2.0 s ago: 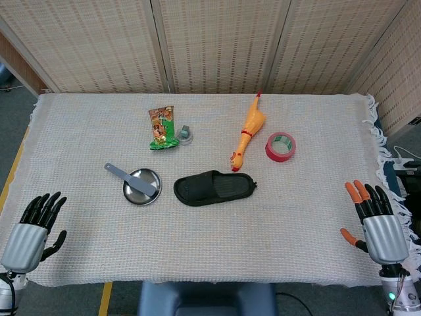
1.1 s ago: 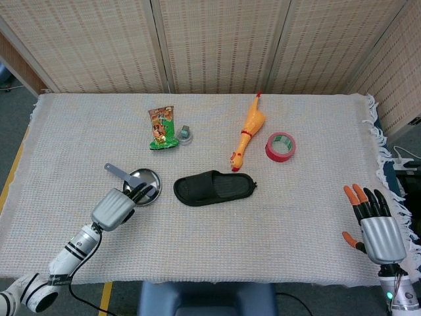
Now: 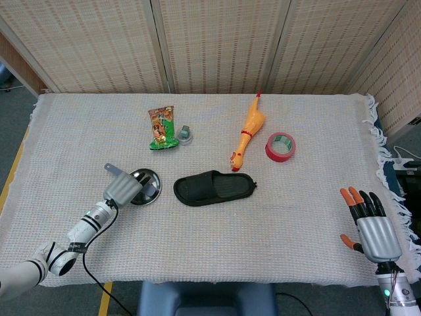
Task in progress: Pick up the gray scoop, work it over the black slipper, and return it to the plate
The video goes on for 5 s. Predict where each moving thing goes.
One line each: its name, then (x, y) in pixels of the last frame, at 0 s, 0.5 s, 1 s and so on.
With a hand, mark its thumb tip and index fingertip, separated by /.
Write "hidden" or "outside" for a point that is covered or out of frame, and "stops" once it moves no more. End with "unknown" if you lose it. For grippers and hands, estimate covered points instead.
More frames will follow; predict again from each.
gray scoop: (131, 180) (129, 180) (129, 180) (127, 182) (126, 182) (127, 179) (137, 182) (145, 181) (171, 185) (179, 182) (172, 179)
black slipper: (214, 188) (214, 188) (214, 188) (214, 188) (214, 188) (214, 188) (214, 188) (214, 188) (211, 188) (204, 188) (204, 188)
left robot hand: (139, 194)/(150, 177) (136, 192)/(146, 176) (136, 191)/(146, 179) (135, 191)/(144, 179) (135, 190)/(144, 178) (135, 188)/(143, 176) (147, 189)/(154, 177) (157, 188)/(164, 174) (184, 191)/(190, 179) (194, 189)/(199, 176) (189, 185)/(191, 174)
right robot hand: (341, 236)/(341, 190) (341, 236)/(340, 190) (340, 237)/(339, 191) (340, 237)/(340, 191) (340, 237)/(339, 191) (338, 238)/(336, 192) (300, 209)/(285, 177) (264, 203)/(246, 184) (249, 202)/(232, 187) (244, 206)/(228, 193) (246, 205)/(228, 192)

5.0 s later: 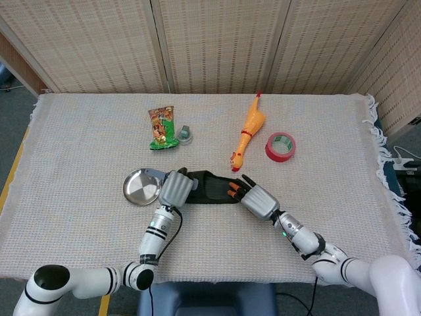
gray scoop: (172, 178) (171, 177) (180, 177) (176, 175) (180, 177) (170, 173) (151, 181) (125, 183) (123, 184) (125, 182) (129, 182)
left robot hand: (188, 185)/(190, 174) (188, 185)/(189, 174) (199, 188)/(195, 178) (194, 185)/(195, 174) (197, 188)/(192, 178) (188, 185)/(188, 172) (171, 189)/(169, 176) (147, 188)/(145, 175) (146, 188)/(144, 176) (148, 188)/(146, 175) (150, 188)/(149, 175)
right robot hand: (246, 205)/(228, 192) (247, 205)/(229, 191) (247, 205)/(230, 191) (248, 204)/(230, 191) (249, 205)/(230, 190) (250, 204)/(232, 188) (260, 195)/(238, 172) (274, 191)/(253, 165) stops

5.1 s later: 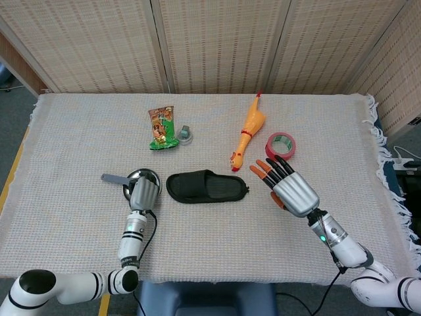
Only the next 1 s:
left robot hand: (150, 188)/(149, 175) (152, 186)/(153, 169) (120, 220)/(124, 188)
right robot hand: (272, 193)/(251, 167) (276, 192)/(255, 165) (337, 232)/(333, 194)

